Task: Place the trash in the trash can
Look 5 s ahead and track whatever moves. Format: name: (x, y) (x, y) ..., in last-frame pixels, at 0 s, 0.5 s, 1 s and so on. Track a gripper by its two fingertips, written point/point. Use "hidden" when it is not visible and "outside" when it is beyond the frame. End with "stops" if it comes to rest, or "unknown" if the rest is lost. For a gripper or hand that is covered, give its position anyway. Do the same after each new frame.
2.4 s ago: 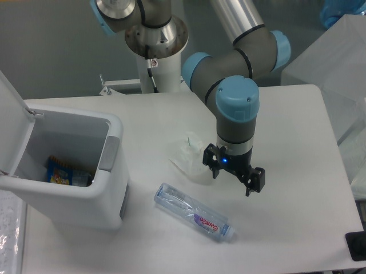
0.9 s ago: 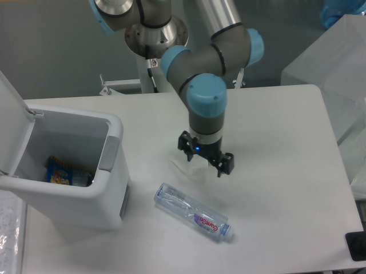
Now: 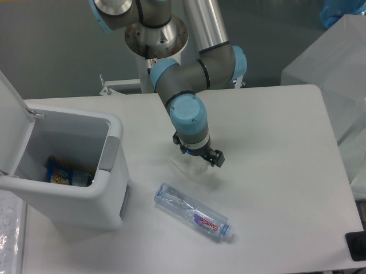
crumpled white plastic wrapper: (191, 158) (191, 157) (189, 159) (177, 172) (160, 186) (130, 174) (103, 163) (88, 168) (81, 174) stops
gripper: (214, 164)/(189, 151) (200, 155)/(195, 152) (201, 156)/(201, 156) (191, 176)/(191, 176) (171, 193)/(171, 193) (154, 187)/(154, 187) (100, 159)/(99, 159) (108, 158)/(66, 134) (124, 160)/(81, 137) (205, 182)/(164, 173) (247, 208)/(212, 214)

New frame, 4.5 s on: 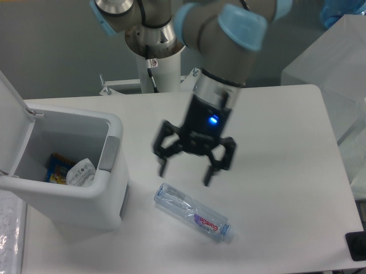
clear plastic water bottle: (194, 212) (194, 212) (194, 212) (194, 212) (194, 212) (194, 212) (194, 212) (194, 212) (199, 212) (214, 216) (212, 213)
gripper: (205, 182)/(164, 173) (247, 208)/(212, 214) (254, 226)/(224, 241) (254, 240)/(229, 262) (245, 226)/(222, 248) (240, 220)/(218, 242) (239, 223)/(222, 242) (236, 232)/(229, 240) (235, 235)/(232, 239) (252, 236)/(248, 240) (282, 248)/(279, 251)

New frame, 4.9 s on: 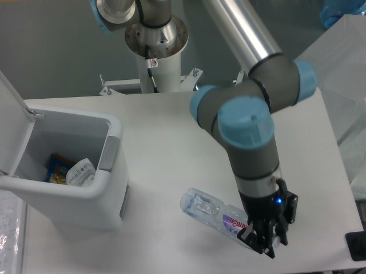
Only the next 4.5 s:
clear plastic water bottle: (226, 219) (163, 190) (99, 160) (63, 146) (48, 146) (62, 160) (86, 158) (91, 157) stops
gripper: (280, 247)/(276, 251) (252, 231)/(247, 234) (138, 180)/(130, 181) (69, 181)/(60, 180) (49, 176)/(38, 173) (65, 205)/(50, 201) (92, 203)/(37, 190) (153, 206)/(100, 196) (228, 211)/(183, 207) (259, 212)/(221, 200)

